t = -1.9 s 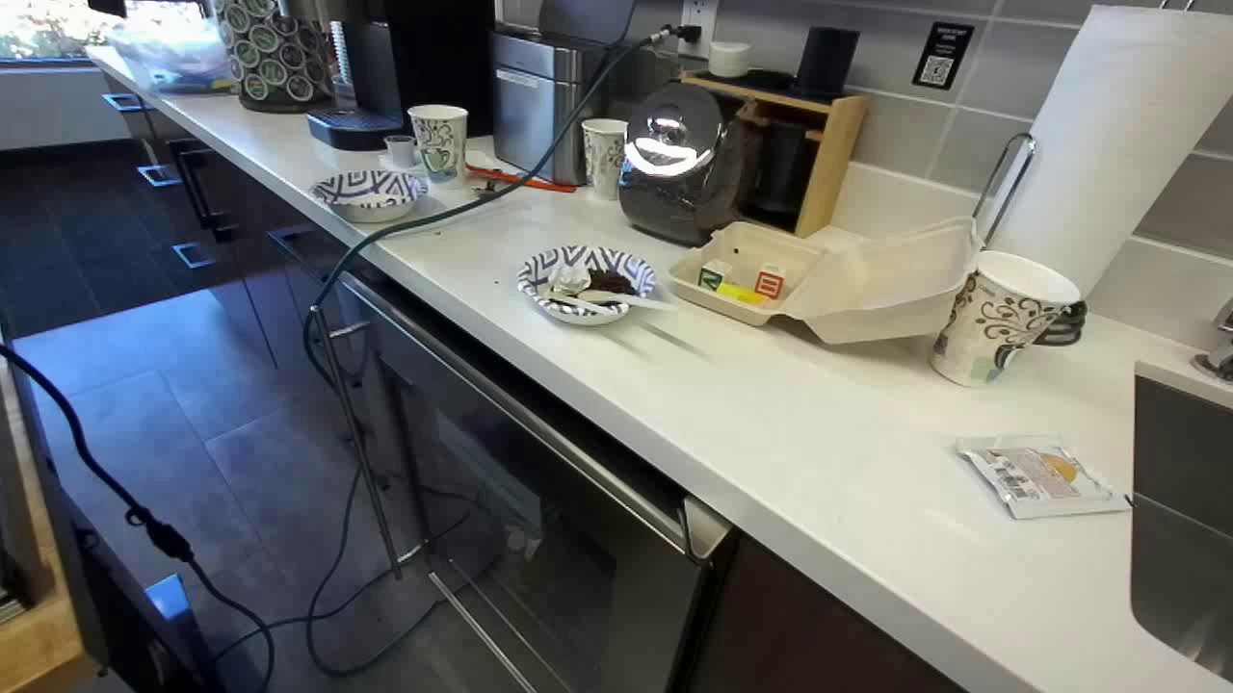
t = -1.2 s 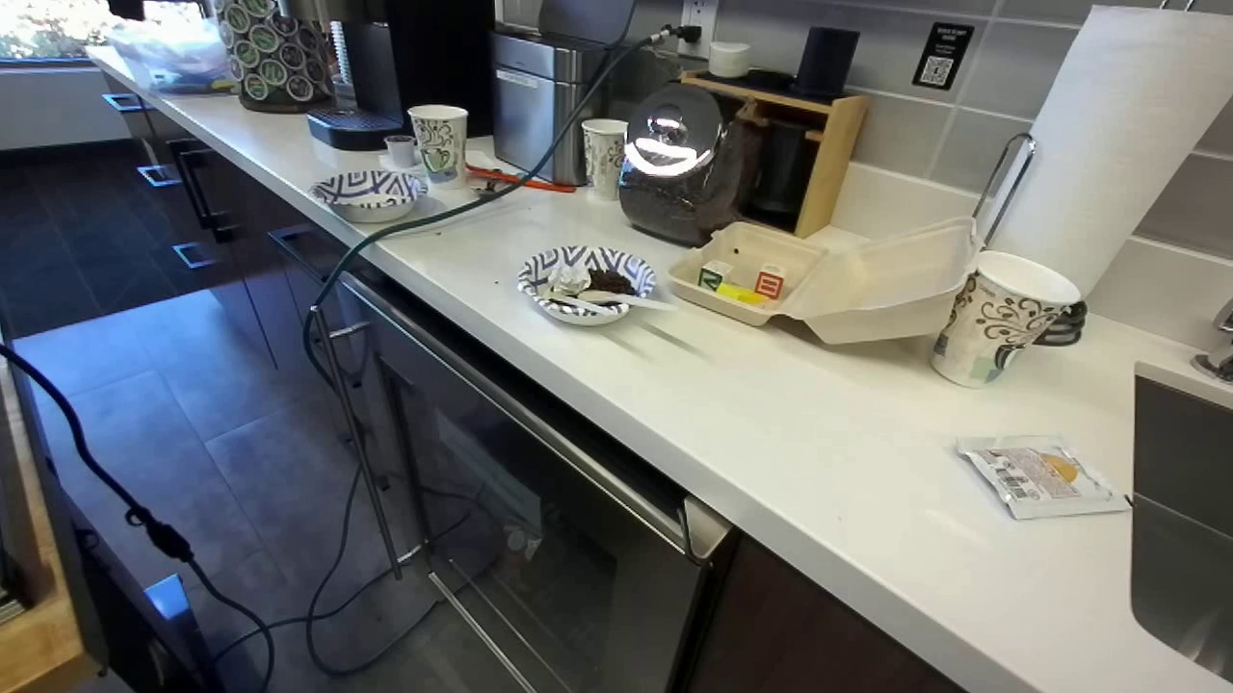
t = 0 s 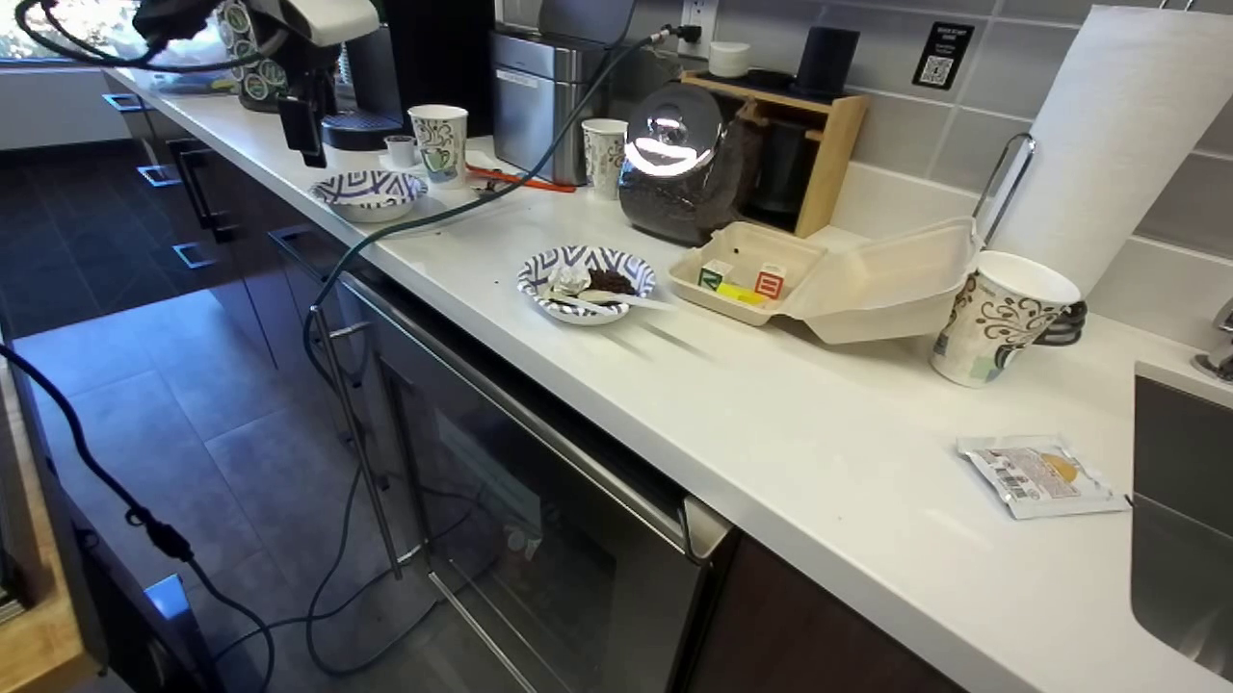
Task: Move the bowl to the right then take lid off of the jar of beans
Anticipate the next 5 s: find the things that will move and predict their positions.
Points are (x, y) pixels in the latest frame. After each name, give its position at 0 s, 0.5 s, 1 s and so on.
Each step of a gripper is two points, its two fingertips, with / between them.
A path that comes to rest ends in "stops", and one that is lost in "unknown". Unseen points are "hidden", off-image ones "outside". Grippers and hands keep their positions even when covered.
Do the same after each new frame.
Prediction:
empty patterned paper bowl: (370, 194) (370, 194) (370, 194) (370, 194) (376, 185) (384, 161) (441, 124) (501, 122) (524, 172) (531, 211) (530, 218)
gripper: (318, 166)/(327, 118) (352, 195)/(354, 139) (374, 216)/(372, 160) (386, 216)/(383, 181) (390, 203)/(389, 198) (397, 184)/(397, 182) (448, 114)/(447, 112) (502, 133)/(502, 131) (521, 189)/(521, 187) (519, 229)/(520, 226) (518, 240)/(524, 203)

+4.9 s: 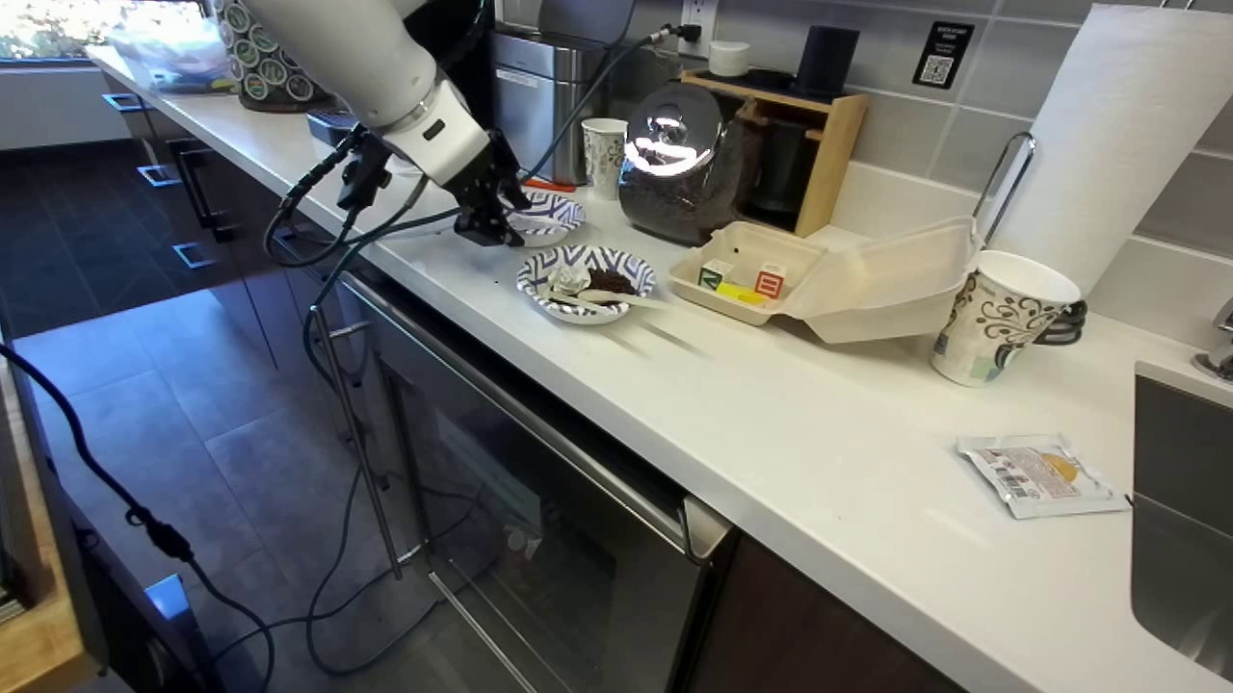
gripper: (518, 243)/(523, 210) (520, 199)/(529, 142) (505, 201)/(505, 152) (496, 210)/(481, 169) (560, 84)/(532, 51) (559, 84)/(530, 53) (600, 82)/(549, 70) (680, 77)/(621, 73) (684, 79)/(625, 74) (680, 112)/(624, 98) (690, 122)/(634, 103)

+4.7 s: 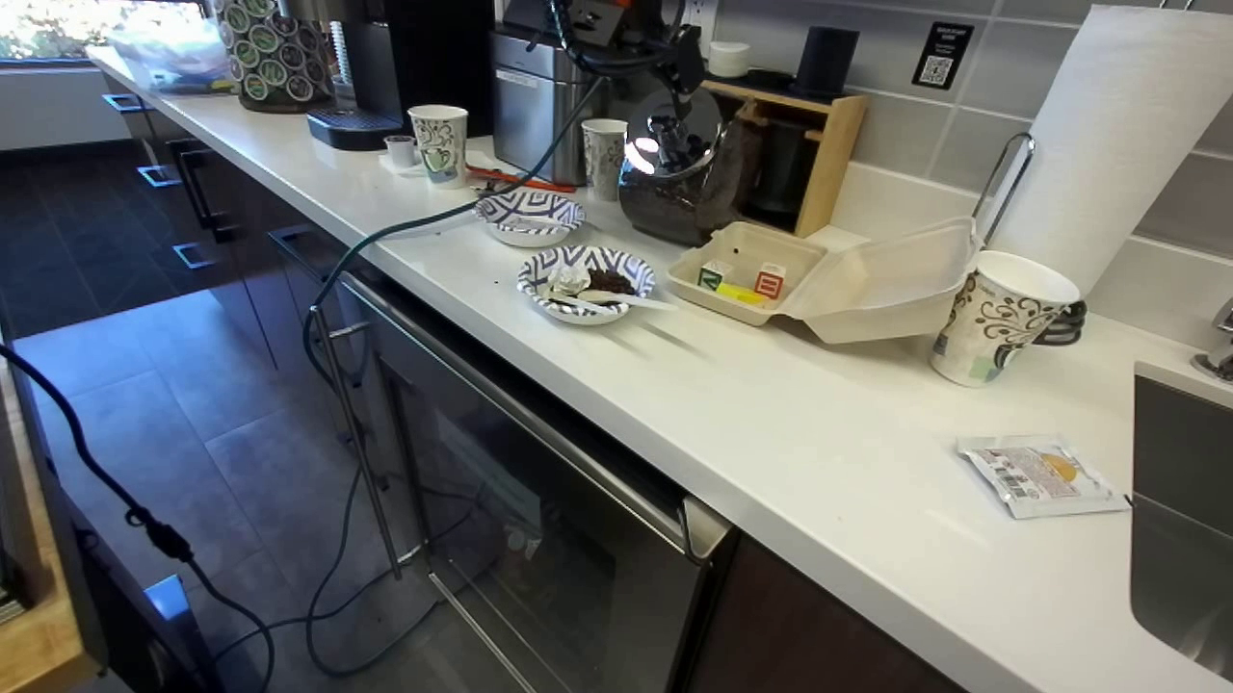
chrome jar lid: (672, 133) (672, 133) (672, 133) (676, 127) (682, 110) (719, 105) (768, 104) (752, 124) (726, 146) (706, 171) (753, 235)
gripper: (683, 115)/(627, 98) (693, 127)/(638, 106) (692, 133)/(643, 114) (681, 136)/(654, 125) (687, 115)/(659, 105) (725, 52)/(693, 47) (786, 73)/(745, 82) (740, 109)/(698, 117) (712, 144)/(675, 144) (720, 150)/(683, 148) (774, 221)/(735, 213)

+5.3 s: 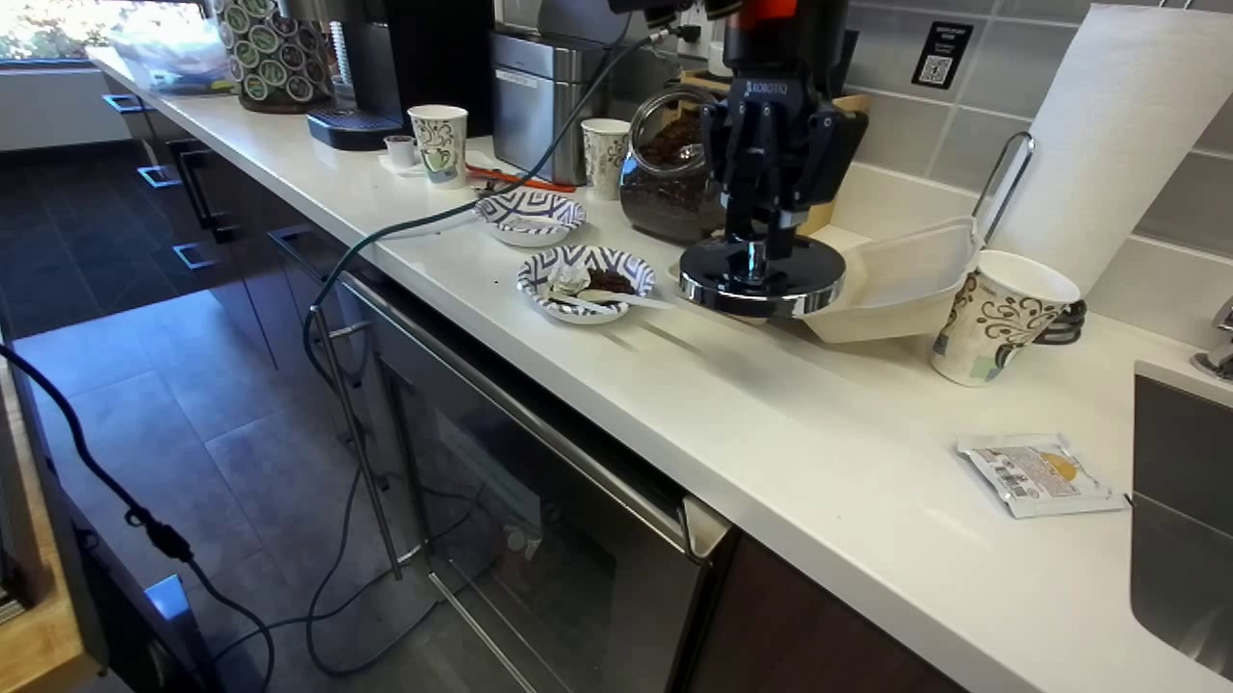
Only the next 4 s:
chrome jar lid: (761, 273) (765, 335) (771, 362) (777, 387) (774, 402) (763, 410) stops
gripper: (779, 259)/(741, 245) (781, 325)/(747, 304) (800, 335)/(771, 313) (799, 351)/(770, 328) (801, 414)/(768, 390) (802, 413)/(765, 390) (773, 412)/(739, 385) (775, 416)/(740, 387) (806, 406)/(741, 360)

